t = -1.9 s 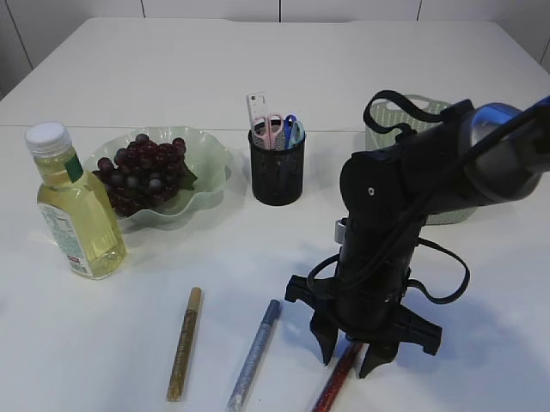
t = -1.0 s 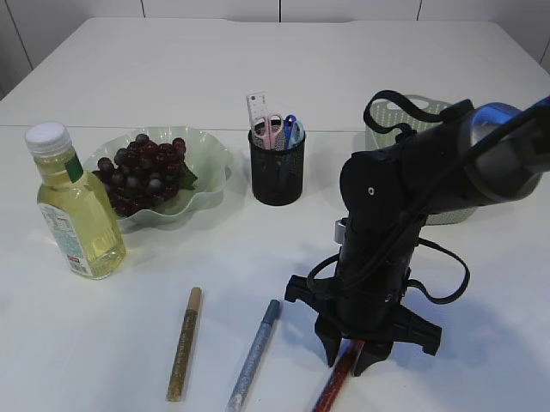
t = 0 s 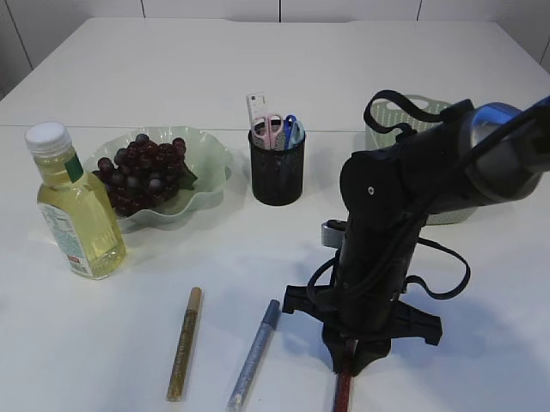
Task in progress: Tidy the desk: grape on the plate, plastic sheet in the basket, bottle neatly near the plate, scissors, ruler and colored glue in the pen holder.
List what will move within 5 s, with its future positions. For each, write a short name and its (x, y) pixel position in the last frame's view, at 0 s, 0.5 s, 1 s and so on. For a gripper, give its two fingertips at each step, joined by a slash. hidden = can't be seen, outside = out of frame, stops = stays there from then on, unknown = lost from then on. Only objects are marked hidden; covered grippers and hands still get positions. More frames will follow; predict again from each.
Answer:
red glitter glue pen: (345, 374) (342, 373) (338, 372) (329, 354) (311, 271) (296, 173) (286, 74) (290, 13) (273, 42) (277, 72) (278, 92)
robot's right gripper: (336, 368)/(352, 371) (333, 375)/(348, 373) (330, 380)/(343, 374) (314, 350)/(326, 343) (301, 283)/(312, 277) (279, 153)/(291, 148) (287, 64)/(301, 61) (288, 8)/(301, 5) (268, 37)/(280, 34) (272, 75)/(282, 73) (271, 88)/(282, 86)

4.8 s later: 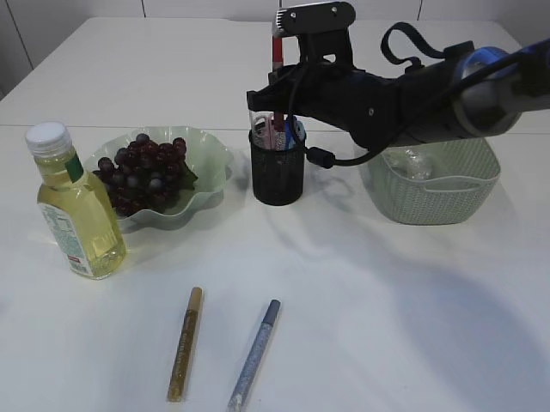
red glitter glue pen: (278, 88) (278, 96) (278, 156) stops
robot's right gripper: (271, 83)/(282, 81) (271, 90)/(282, 88) (267, 96)/(286, 91) (262, 76)/(282, 72) (250, 80)/(271, 77) (256, 108)/(281, 113) (224, 123)/(253, 130) (274, 156)/(307, 162) (349, 272)/(384, 276) (279, 319)/(317, 326) (257, 337)/(292, 346)

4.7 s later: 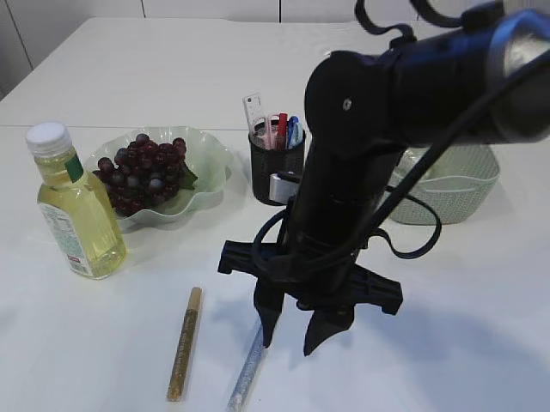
silver glitter glue pen: (254, 355) (254, 355) (255, 355) (255, 355) (256, 356) (256, 356) (259, 358) (267, 360) (278, 363) (290, 367) (300, 345)
robot's right gripper: (265, 339)/(303, 347) (250, 334)/(284, 343) (246, 337)/(279, 345) (243, 354)/(276, 361) (243, 368)/(276, 375) (242, 365)/(275, 372) (244, 364)/(277, 371) (251, 367)/(280, 373) (263, 369)/(274, 370) (276, 380)/(286, 379) (305, 377)/(314, 372)

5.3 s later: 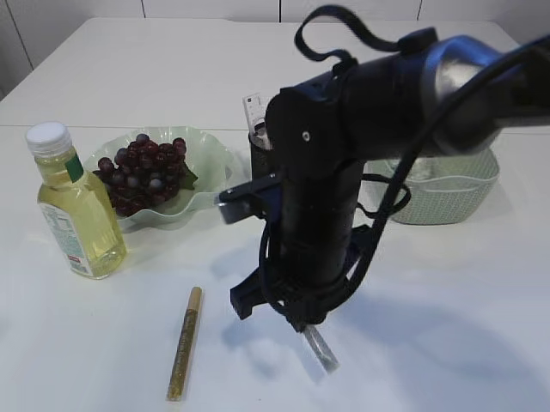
silver glitter glue pen: (300, 318) (277, 240) (294, 197) (312, 102) (279, 57) (271, 65) (269, 79) (271, 82) (279, 84) (279, 102) (280, 159)
robot's right gripper: (295, 326)/(304, 321) (275, 254)/(282, 248) (279, 219)/(286, 212) (309, 110)/(317, 105) (272, 66)/(279, 63) (269, 76)/(276, 74) (265, 94)/(272, 92) (267, 93)/(276, 91) (273, 97)/(283, 94) (271, 100)/(286, 96) (269, 90)/(294, 85)

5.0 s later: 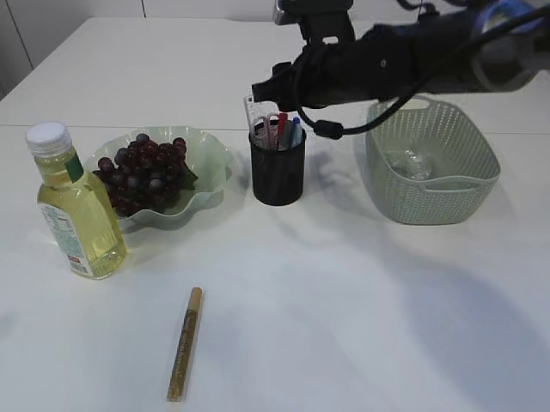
robot's left gripper: outside outside outside outside outside (107, 139)/(143, 145) (170, 258)/(204, 262) (179, 295)/(212, 299) (172, 309)/(206, 310) (179, 319)/(212, 318) (180, 322)/(212, 322)
robot's right gripper: (269, 94)/(293, 88) (294, 118)/(322, 113) (300, 88)/(331, 85) (378, 131)/(412, 124) (443, 194)/(479, 183) (450, 192)/(486, 181) (457, 190)/(493, 179) (472, 228)/(508, 216) (465, 235)/(502, 223) (458, 237)/(495, 227) (457, 237)/(495, 227)

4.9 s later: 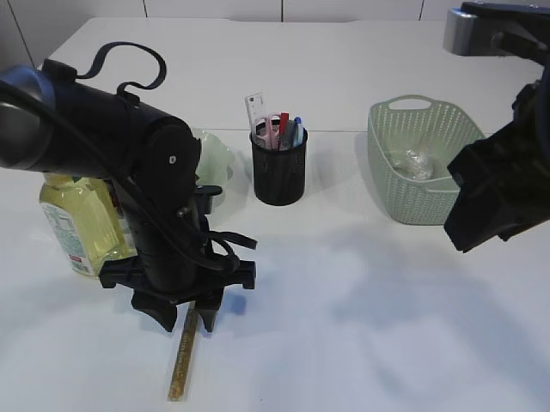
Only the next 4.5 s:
robot's left gripper: (180, 323)/(213, 322) (177, 326)/(209, 327) (176, 334)/(208, 335) (180, 333)/(212, 333) (180, 333)/(212, 334) (183, 343)/(215, 343) (185, 342)/(217, 341) (191, 341)/(207, 341) (196, 341)/(203, 341) (189, 339)/(196, 340)

